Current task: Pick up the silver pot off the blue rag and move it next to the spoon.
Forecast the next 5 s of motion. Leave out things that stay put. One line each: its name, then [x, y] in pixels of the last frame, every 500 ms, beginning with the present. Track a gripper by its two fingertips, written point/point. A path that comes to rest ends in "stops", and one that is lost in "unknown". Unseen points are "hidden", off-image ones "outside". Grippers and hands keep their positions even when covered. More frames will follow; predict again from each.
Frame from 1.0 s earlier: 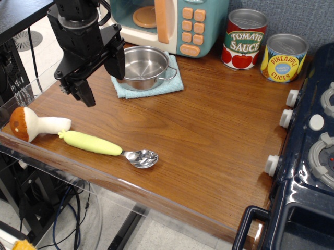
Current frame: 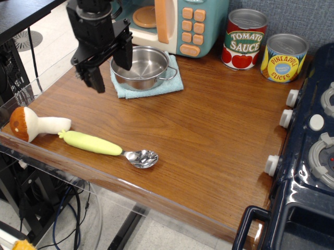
silver pot: [140, 69] [140, 69] [139, 68] [135, 63] [133, 67] [153, 53] [197, 94] [208, 146] [213, 166] [213, 169] [213, 169]
black robot gripper: [101, 92]/[127, 69] [106, 82]/[129, 63] [112, 84]/[124, 75] [117, 82]/[124, 75] [116, 81]/[122, 74] [130, 70]/[136, 63] [167, 117]/[174, 108] [178, 170]/[186, 161] [186, 193]/[193, 183] [179, 197]/[201, 174] [168, 181]/[205, 151]

